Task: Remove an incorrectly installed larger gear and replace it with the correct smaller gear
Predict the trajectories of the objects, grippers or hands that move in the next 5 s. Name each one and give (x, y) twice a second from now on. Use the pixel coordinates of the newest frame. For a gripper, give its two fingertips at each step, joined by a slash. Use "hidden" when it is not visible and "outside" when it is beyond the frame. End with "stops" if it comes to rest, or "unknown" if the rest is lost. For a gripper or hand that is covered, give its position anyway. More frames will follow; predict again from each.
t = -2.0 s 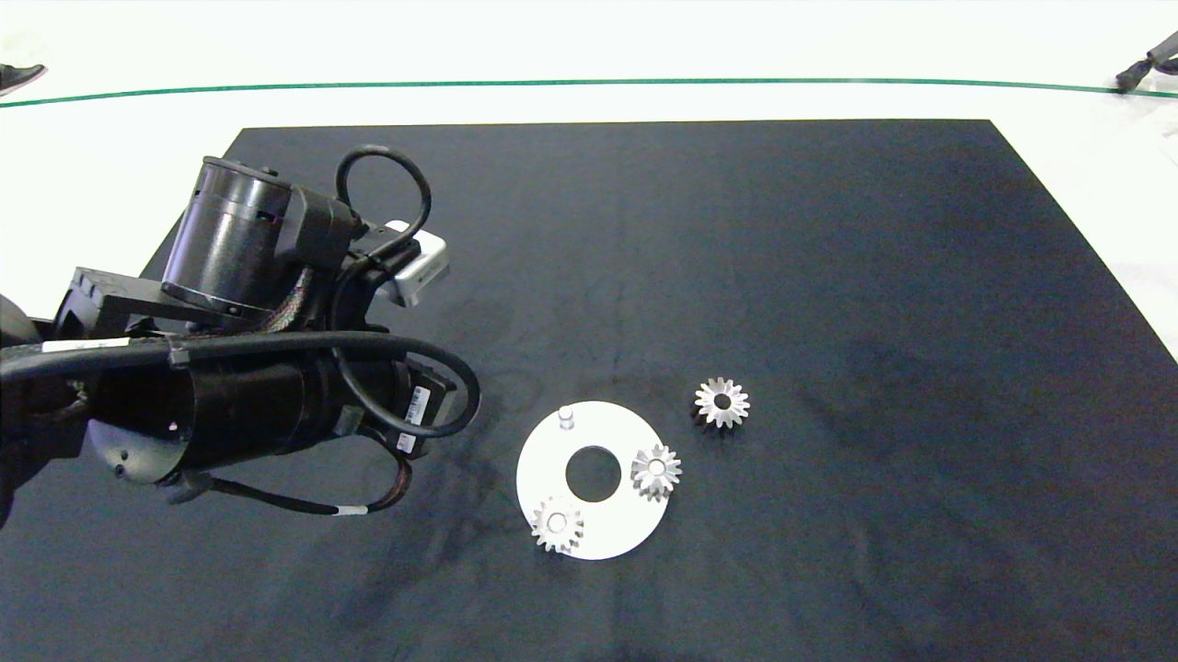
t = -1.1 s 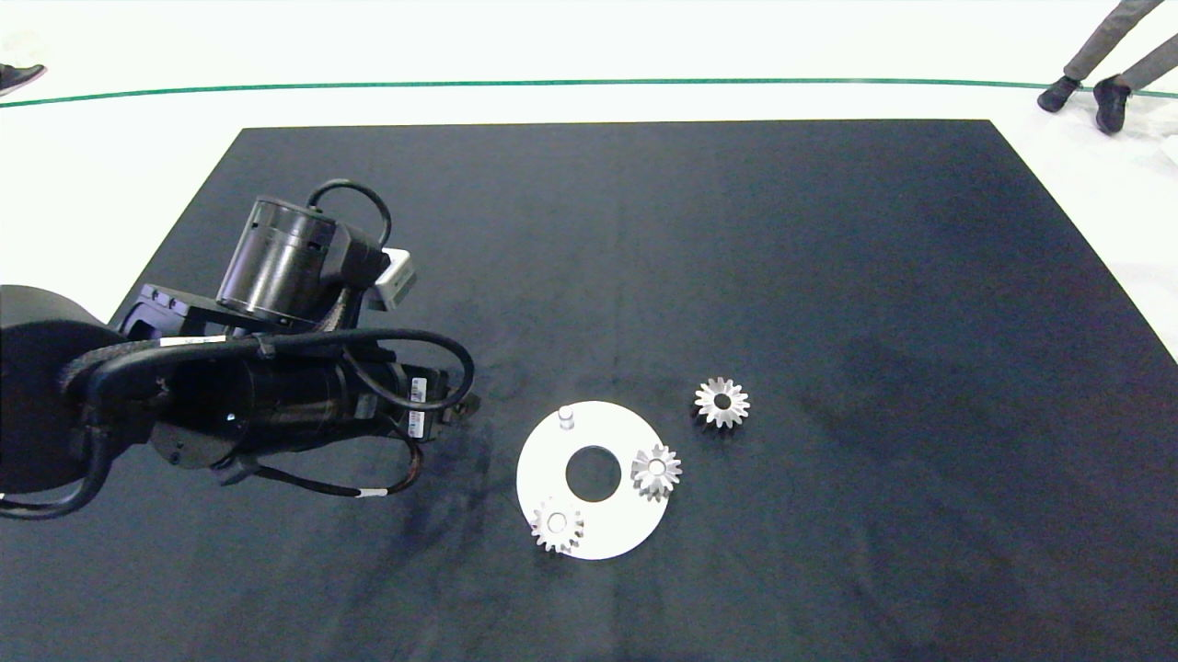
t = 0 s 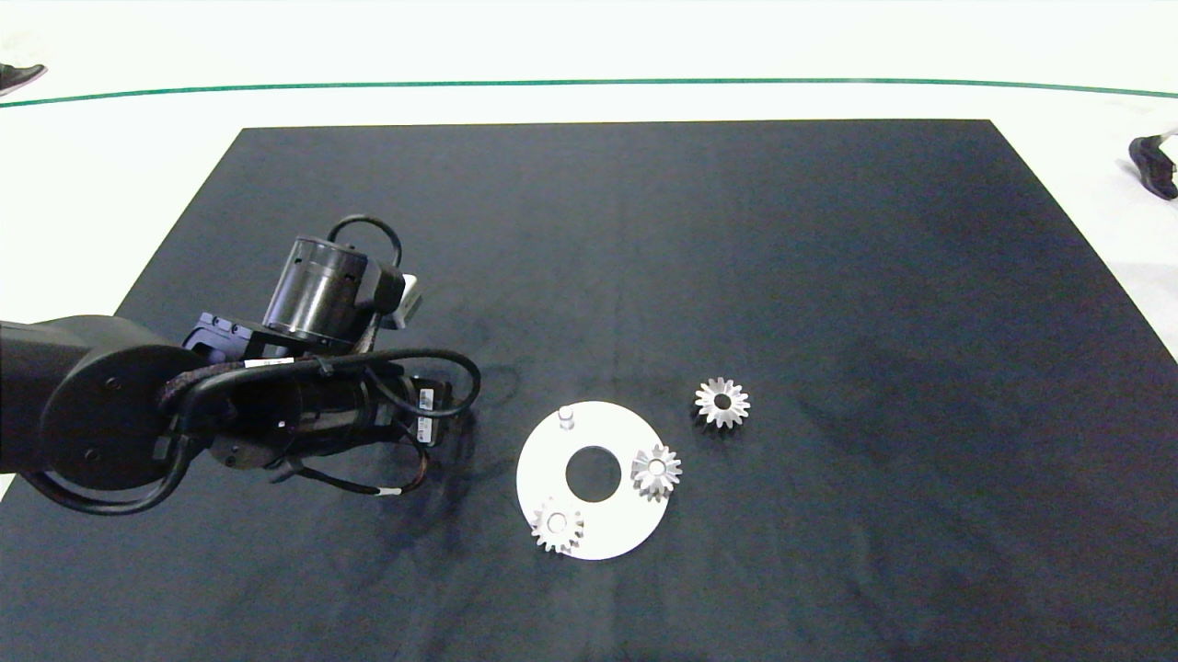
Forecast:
small silver gear: hidden hidden hidden hidden hidden (425, 384) (480, 388) (536, 392) (547, 395) (555, 399) (572, 401)
robot's left gripper: (383, 395)/(459, 407) (388, 398)/(450, 409) (396, 399)/(443, 406) (405, 396)/(437, 401) (409, 389)/(433, 392) (417, 388)/(427, 390) (486, 391)/(487, 391) (535, 394)/(536, 394) (546, 398)/(546, 398) (552, 400)/(552, 400) (568, 401)/(569, 401)

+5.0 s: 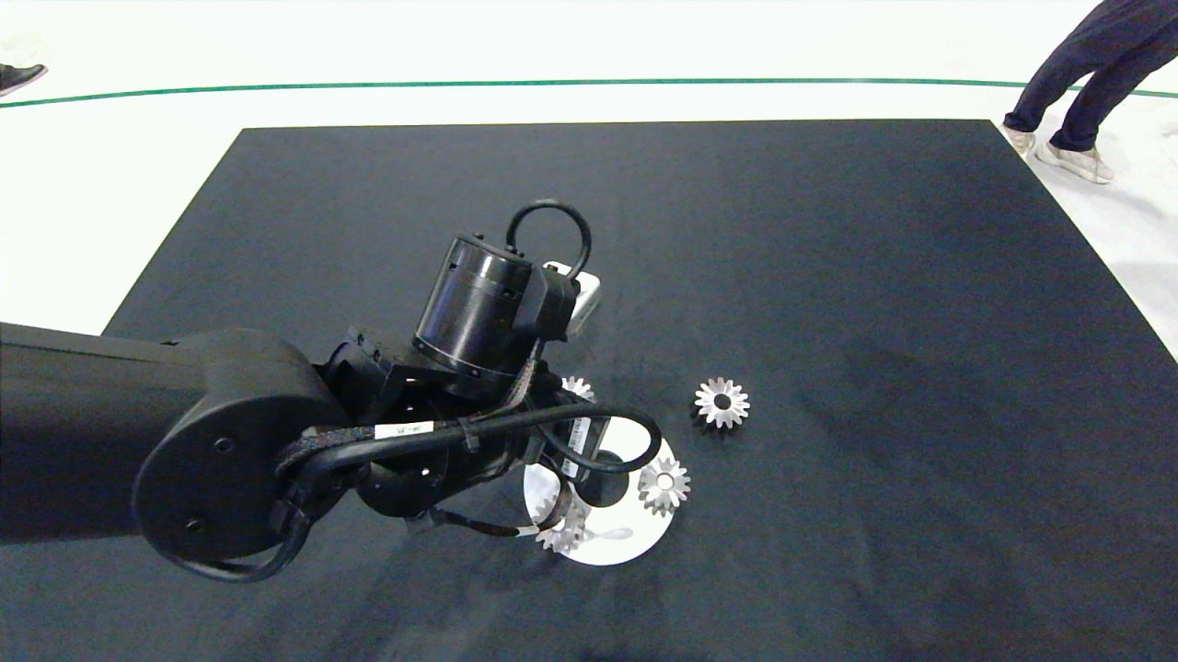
robot's left gripper: (568, 401)/(569, 401) (573, 402)/(574, 402) (578, 405)/(579, 405) (580, 406)/(581, 407) (536, 382)/(628, 431) (522, 372)/(616, 418) (346, 297)/(465, 336) outside outside outside outside

